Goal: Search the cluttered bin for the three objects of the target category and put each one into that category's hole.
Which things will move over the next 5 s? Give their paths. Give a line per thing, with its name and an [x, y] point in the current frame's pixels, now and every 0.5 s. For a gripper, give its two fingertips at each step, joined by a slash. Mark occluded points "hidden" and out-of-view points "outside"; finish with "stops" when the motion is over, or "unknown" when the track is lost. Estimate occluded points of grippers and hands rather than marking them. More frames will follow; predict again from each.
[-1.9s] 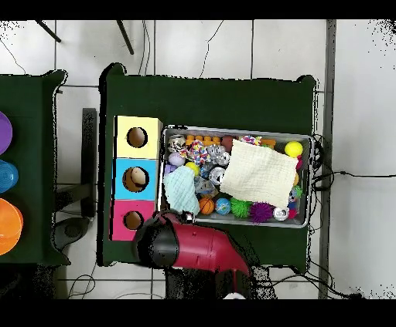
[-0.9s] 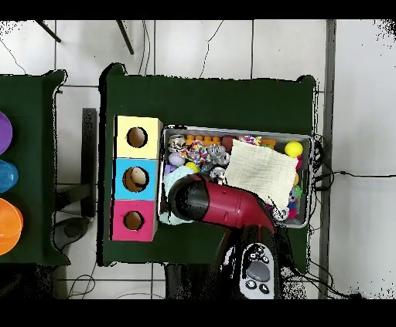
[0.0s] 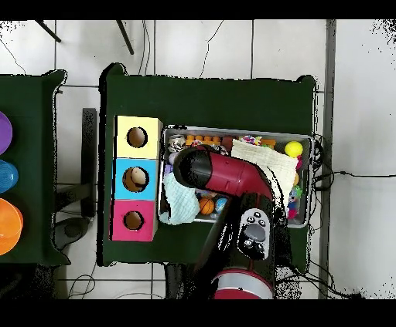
multicolored rope ball: [198, 152] [198, 152] [198, 152] [198, 152] [198, 152] [198, 154] [200, 155] [200, 156] [194, 151] [180, 148] [162, 140]
gripper: [206, 151]/[218, 152] [204, 157]/[216, 157] [205, 156]/[217, 157] [203, 148]/[215, 150] [194, 149]/[206, 151] [198, 156]/[209, 159] [203, 155]/[214, 158] [210, 157]/[210, 157] [206, 155]/[206, 155] [189, 153]/[189, 153] [174, 149]/[174, 149]

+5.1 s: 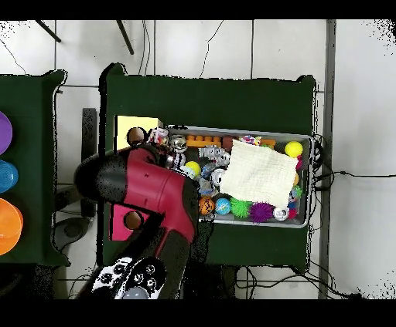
multicolored rope ball: [158, 139] [136, 137] [136, 138] [139, 139] [140, 138] [142, 135] stops
gripper: [168, 147]/[168, 147] [143, 145]/[143, 145] [142, 146]/[142, 146] [146, 147]/[146, 147] [142, 141]/[153, 147] [142, 132]/[154, 138] [135, 129]/[147, 135] [139, 128]/[144, 131] [146, 128]/[146, 128] [142, 129]/[142, 129] [137, 131]/[137, 131]

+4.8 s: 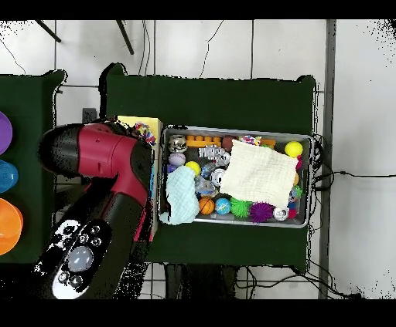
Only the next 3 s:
gripper: [138, 130]/[138, 130] [140, 131]/[140, 131] [145, 130]/[145, 130] [145, 129]/[145, 129] [143, 130]/[143, 130] [136, 142]/[136, 142] [135, 143]/[135, 143]

